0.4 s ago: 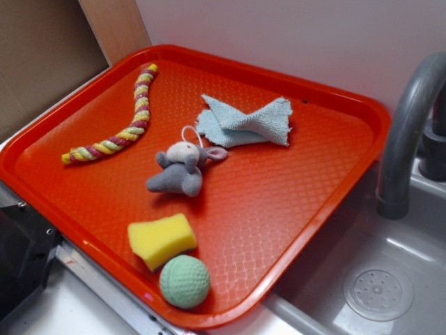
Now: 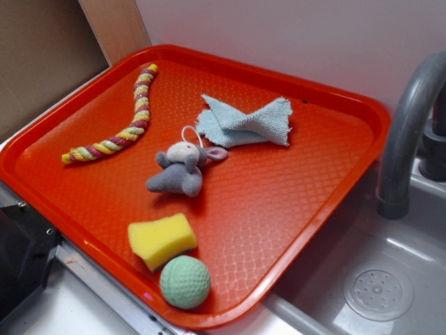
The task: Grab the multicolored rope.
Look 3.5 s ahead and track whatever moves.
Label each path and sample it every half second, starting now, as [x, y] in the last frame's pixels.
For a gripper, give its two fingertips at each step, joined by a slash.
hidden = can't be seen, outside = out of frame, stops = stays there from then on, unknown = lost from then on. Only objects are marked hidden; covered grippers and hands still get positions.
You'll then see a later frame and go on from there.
multicolored twisted rope: [137, 127] [137, 127] [137, 127] [137, 127] [137, 127] [135, 126] [124, 123] [116, 120]
robot's right gripper: outside outside/[38, 25] [54, 44]/[92, 45] [85, 74]/[125, 75] [104, 100]/[143, 103] [123, 118]/[160, 124] [128, 122]/[152, 126] [107, 97]/[124, 101]

